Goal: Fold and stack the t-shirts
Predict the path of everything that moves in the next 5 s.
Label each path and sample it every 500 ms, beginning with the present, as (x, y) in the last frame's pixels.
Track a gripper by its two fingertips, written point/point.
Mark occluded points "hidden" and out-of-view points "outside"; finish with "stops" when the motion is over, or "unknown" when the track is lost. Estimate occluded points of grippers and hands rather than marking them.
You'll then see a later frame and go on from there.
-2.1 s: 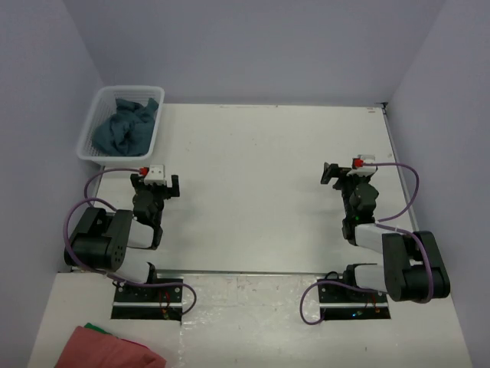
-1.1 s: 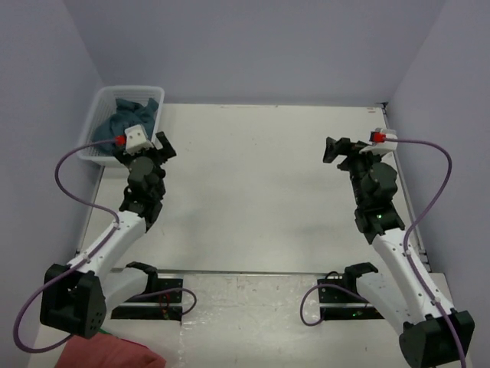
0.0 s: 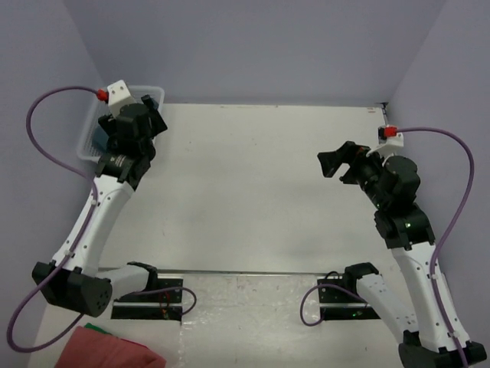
teal t-shirt: (127, 129) (127, 129) (127, 129) (127, 129) (129, 127) (147, 95) (190, 141) (214, 206) (223, 191) stops
robot's left gripper: (126, 129)/(151, 115) (117, 119)/(136, 111) (131, 123)/(148, 117) (137, 129)/(147, 125) (143, 130)/(143, 130) (131, 62)/(131, 62) (128, 36)/(128, 36) (225, 174)/(225, 174) (236, 110)/(236, 110) (232, 121)/(232, 121) (224, 126)/(224, 126)
robot's right gripper: (320, 152)/(345, 155) (308, 165)/(333, 164) (300, 171)/(326, 168) (301, 171)/(327, 168) (300, 172)/(326, 170) (293, 175)/(318, 173) (290, 175)/(315, 175) (272, 187)/(296, 183) (249, 214)/(270, 206) (258, 226)/(278, 222) (264, 214)/(274, 214)

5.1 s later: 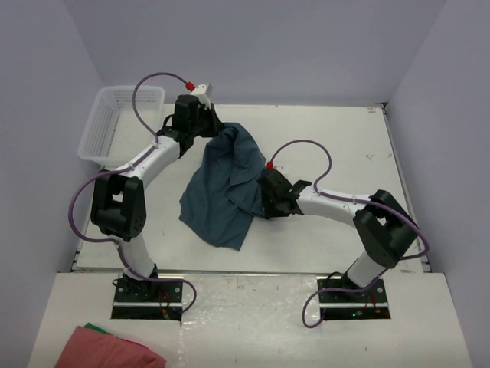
teal t-shirt: (224, 189) (224, 189) (224, 188) (226, 187) (234, 185) (245, 182) (251, 182) (252, 181) (263, 184) (283, 192) (271, 166)
robot's left gripper: (224, 126)/(224, 126) (225, 126)/(225, 126) (205, 123)/(227, 121) (227, 171)/(249, 174) (217, 224)/(237, 227) (215, 242)/(220, 242) (212, 245)/(219, 246) (219, 240)/(219, 240) (237, 212)/(237, 212) (225, 184)/(225, 184) (156, 130)/(156, 130)
robot's right gripper: (264, 214)/(273, 214) (262, 214)/(264, 214) (266, 199)/(266, 199) (272, 160)/(272, 160) (299, 145)/(299, 145) (322, 141)/(322, 141) (327, 141)/(327, 141) (325, 143)/(325, 143) (331, 142)/(331, 142) (372, 126)/(372, 126) (391, 105)/(391, 105)

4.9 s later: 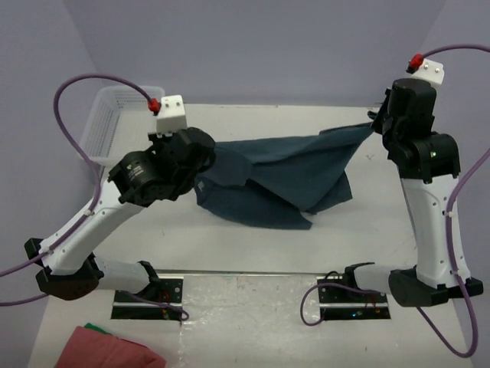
teal t-shirt: (276, 176) (259, 150) (246, 154) (251, 157) (253, 144) (253, 163) (263, 166) (262, 152) (260, 150) (261, 148) (261, 146)
robot's left gripper: (174, 142)/(174, 142) (142, 120)/(142, 120) (115, 89)/(115, 89) (144, 66)/(144, 66) (136, 69)/(136, 69) (162, 62)/(162, 62) (186, 91)/(186, 91) (198, 79)/(198, 79) (199, 85)/(199, 85) (208, 78)/(208, 78) (229, 64)/(229, 64)
robot's right gripper: (387, 113)/(387, 113) (397, 104)/(397, 104) (405, 111)/(405, 111) (398, 103)/(398, 103) (426, 107)/(426, 107) (404, 102)/(404, 102) (371, 121)/(371, 121) (360, 113)/(360, 113) (358, 106)/(358, 106) (362, 105)/(362, 105) (366, 104)/(366, 104)

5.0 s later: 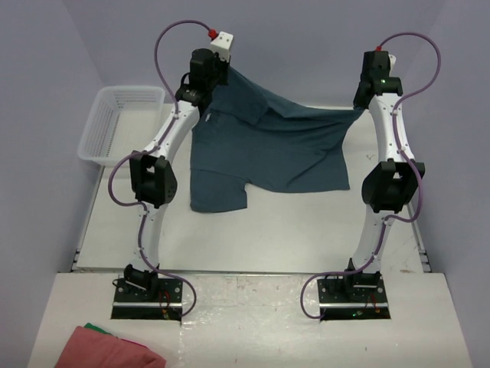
teal t-shirt: (261, 146) (263, 148) (265, 152) stops
robot's left gripper: (227, 65)/(227, 65) (228, 66)/(240, 70) (184, 86)/(210, 84) (188, 171)/(210, 169) (179, 159)/(203, 153) (182, 159)/(206, 154) (181, 155)/(206, 149) stops
robot's right gripper: (366, 104)/(366, 104) (365, 104)/(367, 105) (350, 113)/(374, 120) (335, 162)/(346, 166) (342, 183)/(353, 189) (340, 185)/(351, 194) (341, 188)/(349, 194) (342, 189)/(348, 194) (344, 188)/(348, 191) (347, 190)/(351, 192) (349, 190)/(349, 190)

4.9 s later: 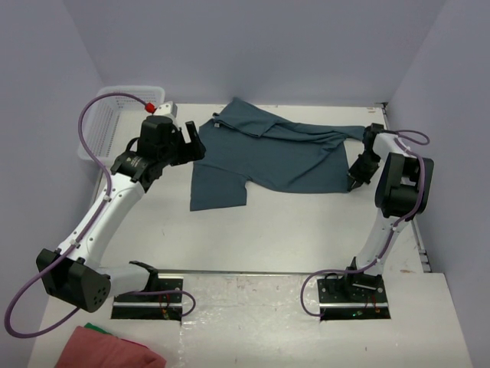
teal t-shirt: (266, 154) (268, 159) (269, 164) (268, 167) stops
robot's left gripper: (181, 154)/(204, 148) (180, 154)/(204, 148) (181, 159)/(205, 153) (181, 160)/(204, 154) (181, 159)/(204, 154) (181, 159)/(204, 154) (180, 160)/(204, 154) (180, 159)/(203, 154) (178, 158)/(202, 152) (180, 160)/(203, 155) (181, 168)/(204, 163)
robot's right gripper: (349, 190)/(349, 190) (338, 193)/(338, 193) (299, 225)/(299, 225) (287, 243)/(292, 243) (287, 244)/(294, 244) (280, 245)/(287, 245) (282, 247)/(290, 247) (282, 247)/(290, 247) (283, 247)/(286, 248) stops

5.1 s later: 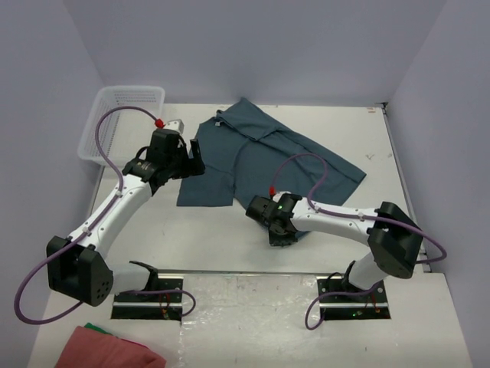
teal t-shirt: (265, 169) (265, 170) (265, 170) (265, 170) (264, 168) (265, 169) (265, 169) (265, 169) (265, 169) (261, 165) (254, 159)
robot's left gripper: (181, 171)/(204, 167) (180, 171)/(203, 166) (180, 171)/(203, 166) (179, 174)/(202, 169) (173, 203)/(197, 196) (172, 211)/(190, 204) (168, 206)/(183, 199) (170, 205)/(181, 201) (181, 198)/(182, 198) (183, 192)/(183, 192) (142, 97)/(142, 97)
robot's right gripper: (281, 245)/(281, 245) (277, 250)/(285, 249) (277, 248)/(281, 248) (278, 248)/(278, 248) (270, 225)/(270, 225) (275, 229)/(275, 229) (275, 230)/(275, 230) (276, 230)/(276, 230) (276, 231)/(276, 231) (281, 219)/(281, 219) (337, 119)/(337, 119)

